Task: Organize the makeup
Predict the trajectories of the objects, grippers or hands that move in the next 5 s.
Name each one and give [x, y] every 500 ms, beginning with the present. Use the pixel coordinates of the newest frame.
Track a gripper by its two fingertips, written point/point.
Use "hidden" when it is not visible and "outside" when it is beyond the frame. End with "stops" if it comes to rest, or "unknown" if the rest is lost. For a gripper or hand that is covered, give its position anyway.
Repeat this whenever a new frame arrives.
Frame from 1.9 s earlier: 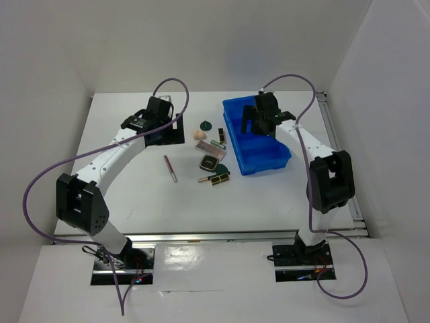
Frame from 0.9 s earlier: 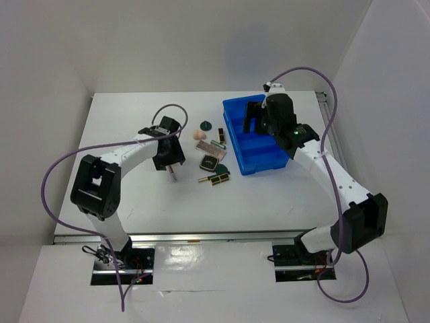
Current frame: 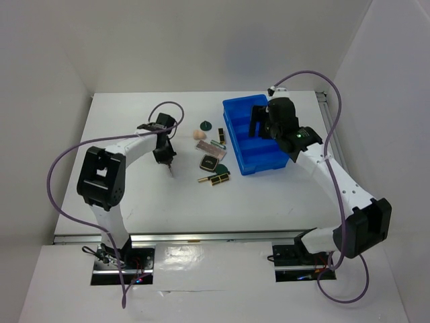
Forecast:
red lip gloss tube: [169, 166] [225, 129] [245, 130] [261, 130] [260, 128] hidden [255, 143] stops
robot's left gripper: [169, 163]/[169, 163] [225, 129]/[225, 129] [245, 131]/[245, 131] [265, 127]/[265, 127] [260, 128]/[260, 128] [252, 129]/[262, 138] [228, 118]/[244, 125] [141, 150]/[159, 144] [142, 143]/[159, 136] [142, 144]/[159, 137] [137, 143]/[154, 136]
robot's right gripper: [250, 127]/[270, 127] [268, 128]/[288, 136] [286, 137]/[306, 151] [288, 143]/[308, 158] [293, 145]/[313, 160] [292, 147]/[311, 161] [270, 145]/[290, 153] [215, 184]/[235, 179] [209, 188]/[228, 179] [211, 180]/[229, 171] [208, 179]/[227, 171]

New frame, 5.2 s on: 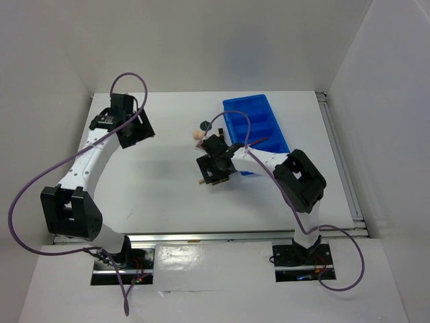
black and gold lipstick: [220, 179] [220, 179] [219, 180] hidden hidden hidden [259, 158] [258, 159] hidden hidden hidden
robot's left gripper: [135, 143]/[152, 135] [134, 143]/[151, 135] [134, 143]/[150, 135] [132, 143]/[149, 135] [133, 143]/[150, 135] [132, 143]/[149, 135] [132, 143]/[149, 135] [132, 143]/[149, 135] [120, 139]/[137, 130] [120, 143]/[137, 134] [120, 143]/[137, 135]
robot's right gripper: [209, 181]/[227, 173] [211, 180]/[229, 173] [210, 183]/[227, 176] [209, 173]/[226, 167] [226, 140]/[244, 137] [253, 148]/[271, 147] [252, 150]/[271, 148] [227, 138]/[241, 135] [192, 166]/[210, 158] [200, 165]/[219, 159] [200, 168]/[219, 163]

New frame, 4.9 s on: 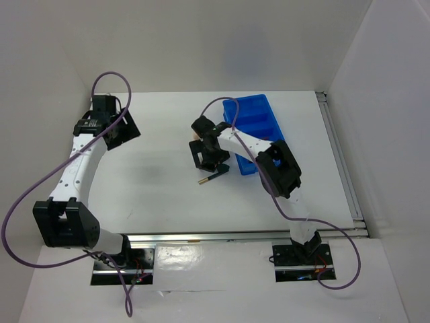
black square compact: [209, 163] [203, 165] [199, 165] [196, 167] [196, 164] [232, 111] [251, 114] [252, 126] stops
robot's right gripper: [201, 168]/[219, 162] [195, 170]/[213, 163] [188, 167]/[206, 160] [185, 169]/[201, 162] [187, 164]/[201, 158] [221, 108]/[237, 108] [243, 110]/[258, 111] [245, 124]/[260, 125] [243, 117]/[260, 117] [204, 153]/[221, 147] [203, 170]/[220, 170]

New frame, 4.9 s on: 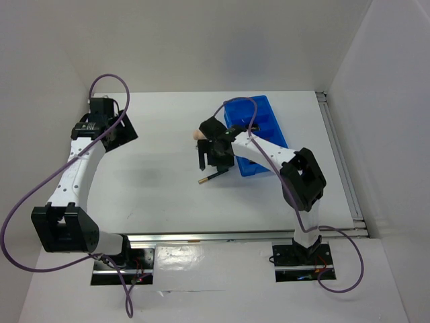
dark makeup stick with gold tip: [212, 177] [210, 174] [209, 172] [209, 170] [212, 175] [220, 172] [247, 147] [258, 135] [258, 134] [257, 142] [254, 144]
dark green round puff: [223, 168] hidden hidden [219, 164] [211, 163] [206, 161] stops
robot's left gripper: [116, 146]/[134, 137] [116, 149]/[134, 140] [116, 149]/[134, 140] [116, 149]/[134, 141] [116, 149]/[133, 141] [116, 149]/[133, 141] [139, 148]/[156, 143] [144, 150]/[161, 145] [144, 150]/[161, 145] [144, 149]/[162, 144] [175, 136]/[188, 134]
robot's right gripper: [203, 169]/[221, 168] [202, 171]/[217, 173] [202, 173]/[216, 176] [203, 168]/[216, 170] [211, 171]/[214, 172] [214, 174]/[216, 174] [240, 136]/[242, 136] [254, 133]/[256, 134] [258, 132]/[259, 134] [255, 133]/[258, 138] [243, 123]/[248, 127]

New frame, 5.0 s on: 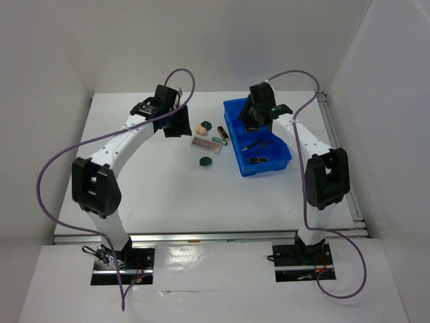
beige makeup sponge: [201, 130] [201, 130] [201, 130] [201, 130] [204, 124] [231, 96] [240, 108] [237, 117] stops
robot's left gripper: [180, 135]/[191, 134] [192, 135]/[207, 131] [194, 131]/[206, 128] [197, 130]/[202, 129] [198, 128]/[198, 128] [230, 98]/[230, 98] [238, 109]/[240, 109] [232, 108]/[238, 107] [201, 106]/[209, 102] [201, 120]/[211, 117] [203, 122]/[203, 122]
robot's right gripper: [239, 118]/[244, 121] [224, 114]/[231, 114] [245, 115]/[252, 116] [265, 118]/[272, 120] [267, 124]/[274, 126] [274, 129]/[281, 131] [279, 128]/[286, 131] [279, 129]/[287, 132] [278, 132]/[286, 135] stops

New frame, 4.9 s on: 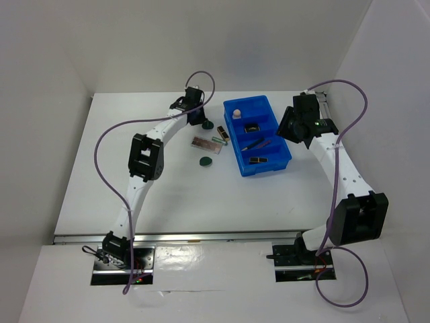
dark green round puff: [208, 125] [208, 125] [208, 125] [204, 119] [219, 113] [234, 112] [233, 116] stops
dark green round puff: [206, 161] [206, 161] [206, 161] [206, 161] [206, 161] [206, 161] [206, 161] [206, 161] [206, 161] [208, 153] [214, 136]
robot's left gripper: [204, 122]/[204, 122] [201, 117]/[206, 116] [203, 123]/[209, 122] [204, 121]/[204, 121] [219, 87]/[219, 87] [236, 108]/[236, 108] [233, 107]/[242, 104] [204, 127]/[217, 125] [200, 161]/[215, 162] [206, 159]/[206, 159] [227, 119]/[227, 119]

